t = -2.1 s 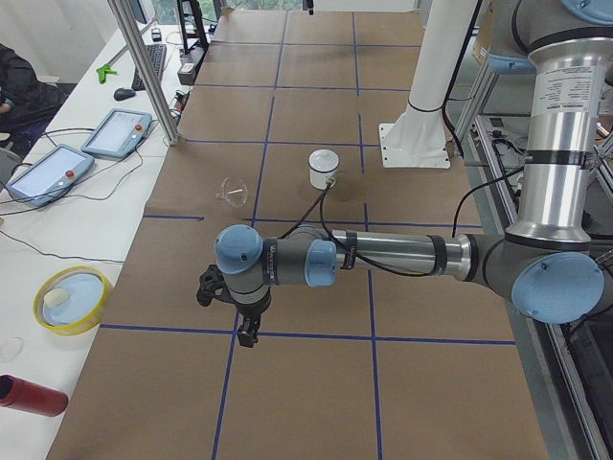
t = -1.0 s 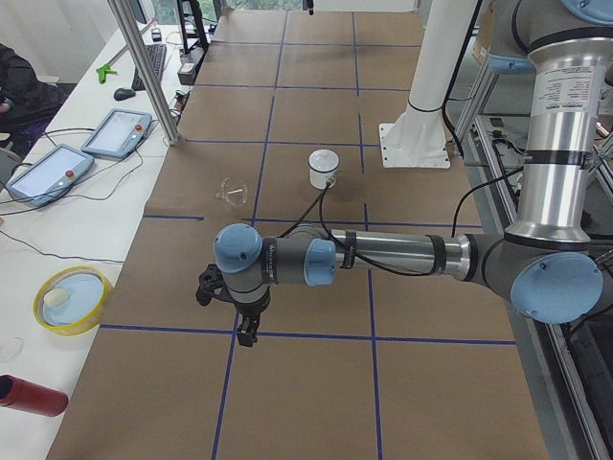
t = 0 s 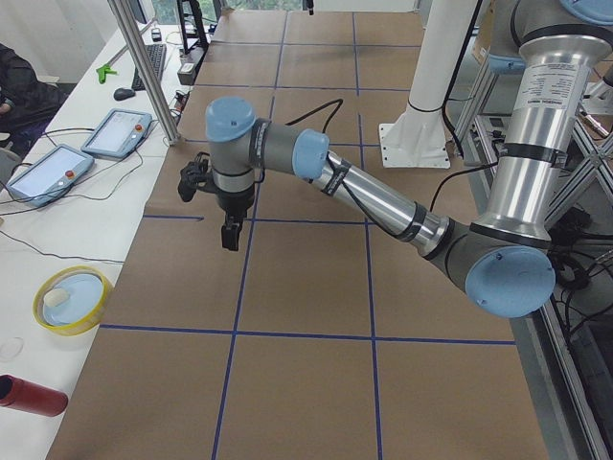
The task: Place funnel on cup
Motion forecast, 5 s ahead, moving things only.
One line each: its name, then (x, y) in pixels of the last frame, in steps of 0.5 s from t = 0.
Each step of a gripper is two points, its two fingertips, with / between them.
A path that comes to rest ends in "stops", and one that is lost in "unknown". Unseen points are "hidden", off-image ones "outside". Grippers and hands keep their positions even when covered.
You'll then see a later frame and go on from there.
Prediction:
white round lid: hidden (324, 159) (324, 159) (324, 159) (324, 159) (324, 159) (324, 159) (324, 158) (324, 154) (317, 165) (309, 181)
robot's left gripper: (234, 248)/(243, 218) (271, 182)/(276, 157) (300, 153)/(300, 132) (310, 150)/(310, 132) (315, 158)/(315, 142) (323, 161)/(322, 145) (324, 161)/(323, 146) (324, 157)/(324, 151) (325, 154)/(324, 147) (317, 156)/(317, 149) (308, 177)/(309, 171)

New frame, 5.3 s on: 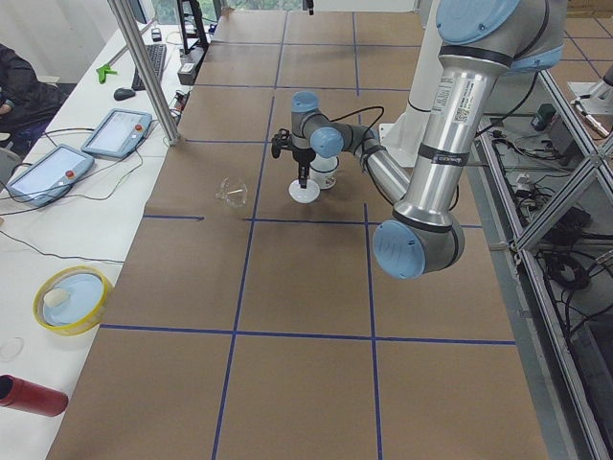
white round lid: (304, 191) (302, 196) (301, 202) stops
clear funnel: (233, 193) (233, 193) (233, 193) (233, 193) (233, 193) (233, 193) (233, 193) (233, 193) (231, 189) (229, 171) (236, 151)
robot's left gripper: (304, 188)/(305, 182) (300, 200)/(301, 193) (298, 205)/(302, 191) (284, 196)/(287, 177) (266, 174)/(259, 154) (240, 180)/(224, 160) (240, 189)/(224, 170) (236, 191)/(221, 174) (225, 180)/(221, 176) (210, 161)/(209, 160) (227, 138)/(227, 137)

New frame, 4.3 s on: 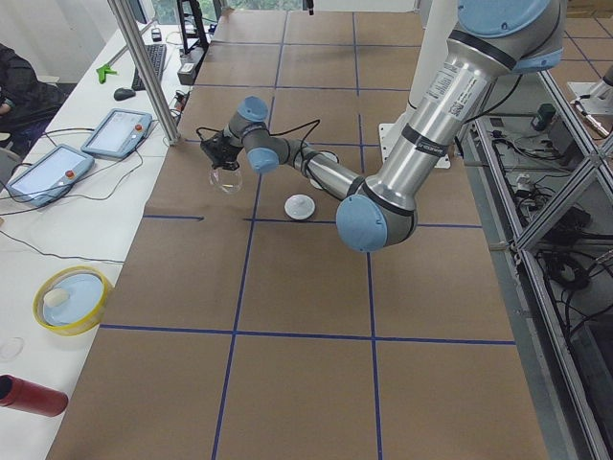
clear funnel: (226, 179) (233, 160) (259, 145) (302, 135) (325, 135) (324, 147) (324, 158) stops
robot's left gripper: (216, 169)/(215, 168) (215, 149)/(214, 148) (255, 129)/(254, 128) (304, 120)/(303, 120) (321, 128)/(321, 128) (319, 141)/(318, 141) (320, 145)/(318, 141) (318, 140)/(310, 125) (270, 139)/(269, 122) (226, 189)/(237, 169) (219, 276)/(234, 248)

